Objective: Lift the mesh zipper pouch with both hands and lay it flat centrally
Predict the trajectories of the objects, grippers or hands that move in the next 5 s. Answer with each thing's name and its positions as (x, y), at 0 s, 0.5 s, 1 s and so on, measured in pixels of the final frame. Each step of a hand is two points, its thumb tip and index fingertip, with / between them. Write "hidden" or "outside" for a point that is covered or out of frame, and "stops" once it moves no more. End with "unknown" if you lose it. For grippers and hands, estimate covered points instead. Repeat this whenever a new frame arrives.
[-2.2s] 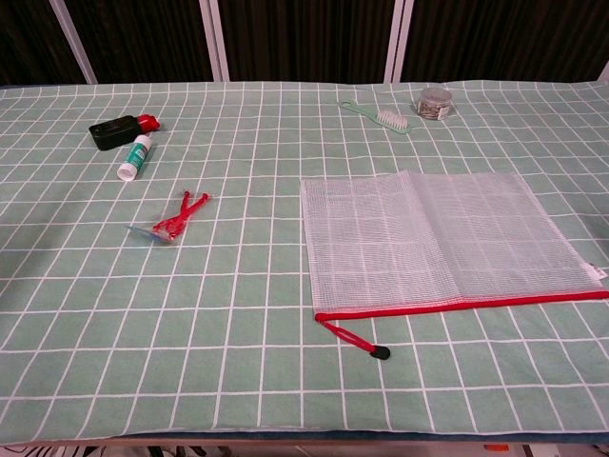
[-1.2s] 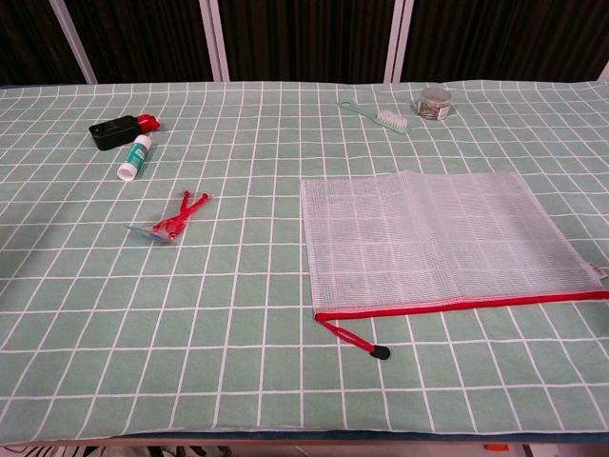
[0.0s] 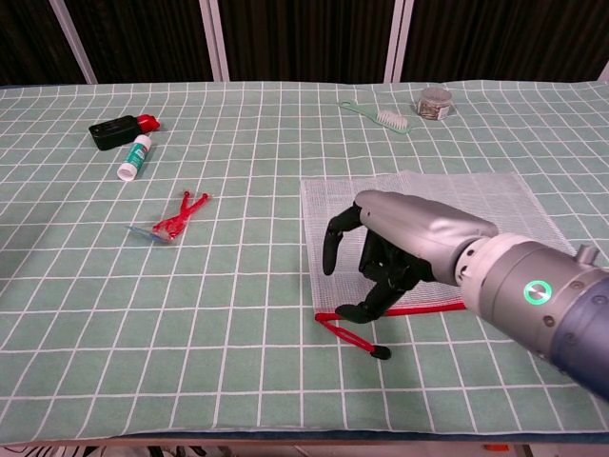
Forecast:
white mesh pouch with red zipper: (437, 243) (437, 243) (437, 243) (437, 243) (437, 243) (437, 242) (438, 233) (440, 222) (441, 216) stops
left robot hand: outside outside outside outside outside outside outside outside outside (199, 106)/(228, 69) (266, 123)/(286, 94)
right robot hand: (338, 310)/(327, 271) (342, 330)/(337, 301) (348, 348)/(347, 327) (353, 348)/(353, 330) (357, 343)/(358, 332) (351, 325)/(350, 316) (343, 243)/(341, 233) (329, 149)/(327, 140) (319, 100)/(318, 91) (325, 95)/(324, 85) (329, 92)/(329, 82)

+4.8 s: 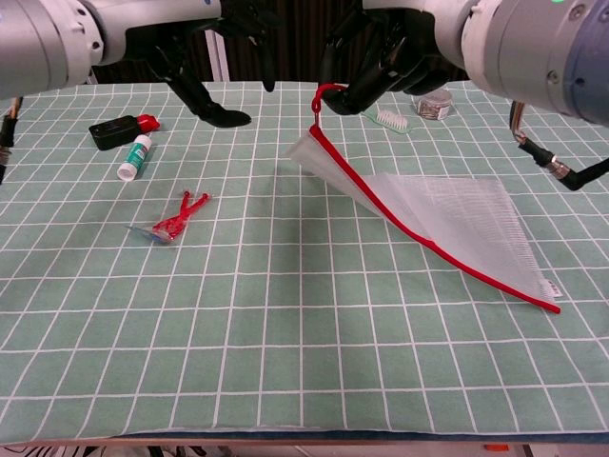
white mesh pouch with red zipper: (442, 215) (442, 215) (442, 215) (442, 216) (442, 213) (431, 193) (401, 152) (371, 116) (350, 94) (338, 83) (331, 96)
left robot hand: (247, 119)/(269, 88) (295, 128)/(311, 104) (318, 132)/(330, 115) (319, 135)/(326, 119) (319, 126)/(323, 114) (324, 95)/(329, 81) (333, 38)/(338, 27) (329, 2)/(335, 0) outside outside outside
right robot hand: (325, 94)/(325, 84) (334, 89)/(334, 79) (343, 87)/(343, 76) (348, 87)/(349, 77) (356, 86)/(358, 76) (377, 87)/(379, 76) (398, 97)/(400, 85) (445, 93)/(450, 80) (515, 77)/(522, 63) (561, 67)/(568, 53) (572, 70)/(574, 58)

